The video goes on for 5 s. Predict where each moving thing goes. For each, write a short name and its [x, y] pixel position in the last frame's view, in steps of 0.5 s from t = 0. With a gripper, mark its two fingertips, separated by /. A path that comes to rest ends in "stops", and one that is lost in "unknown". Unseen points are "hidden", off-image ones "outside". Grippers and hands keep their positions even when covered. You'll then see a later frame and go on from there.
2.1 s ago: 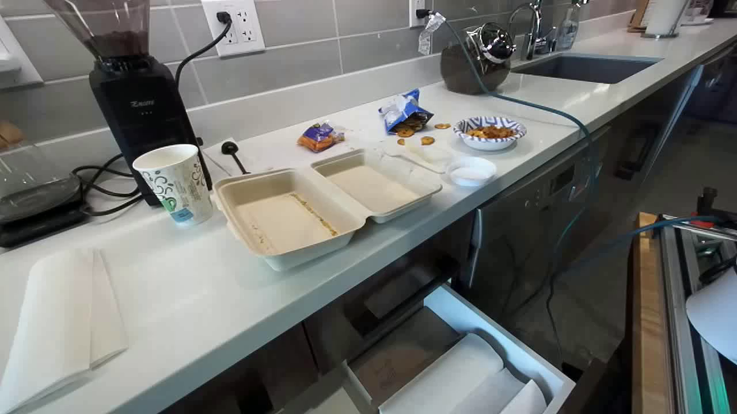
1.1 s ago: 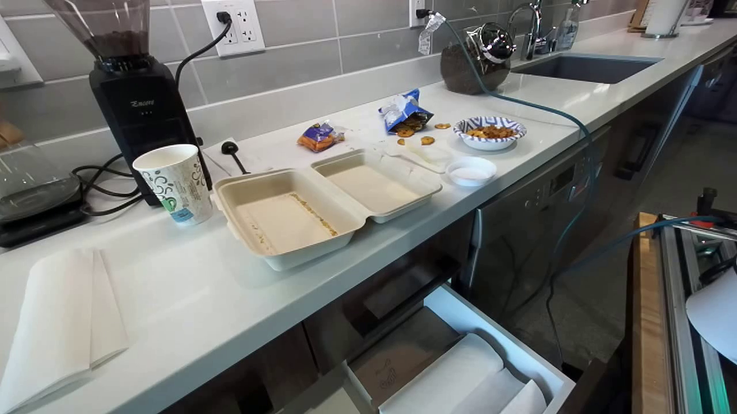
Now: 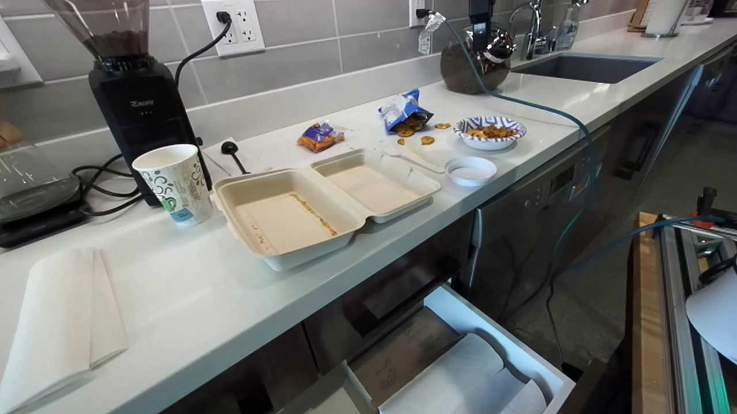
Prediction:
gripper: [484, 44]/[481, 51] [485, 44]/[483, 51] [477, 51]/[474, 64] [506, 56]/[506, 71] [511, 70]/[517, 89] [512, 79]/[519, 98] [502, 96]/[515, 114] [488, 110]/[504, 128] [478, 114]/[493, 131] [476, 114]/[491, 131] [471, 116]/[486, 134]

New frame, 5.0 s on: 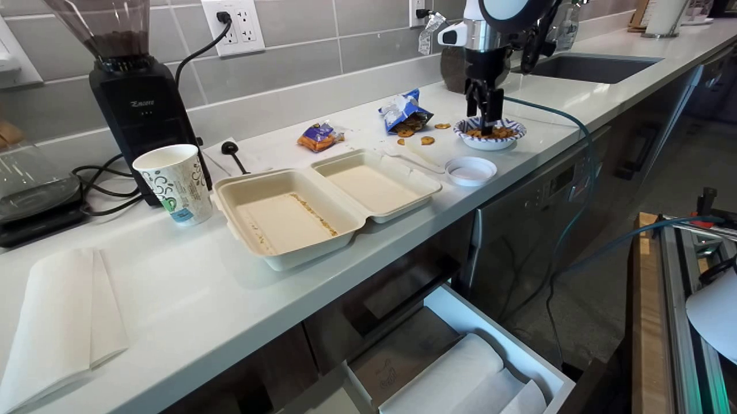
gripper: [471, 116]/[486, 134] [474, 122]/[489, 139] [475, 126]/[490, 143] [474, 129]/[490, 145] stops

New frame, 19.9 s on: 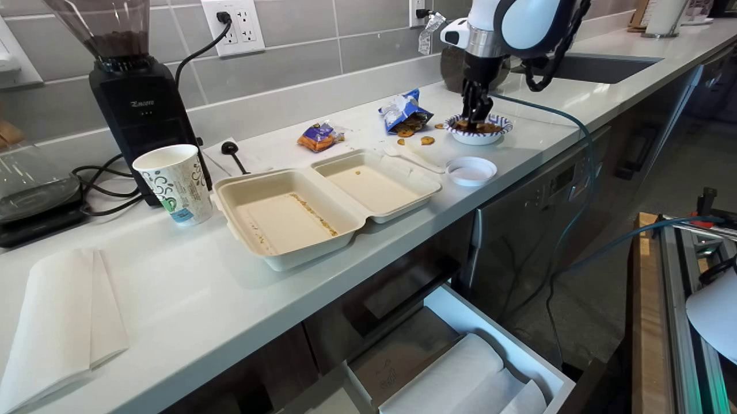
gripper: [465, 117]/[471, 128] [467, 113]/[471, 124] [467, 110]/[472, 123] [470, 111]/[475, 128] [476, 109]/[474, 129] [480, 107]/[466, 124] [486, 109]/[463, 123] [487, 115]/[460, 127] [487, 118]/[459, 129] [486, 119]/[458, 131] [482, 122]/[457, 133]

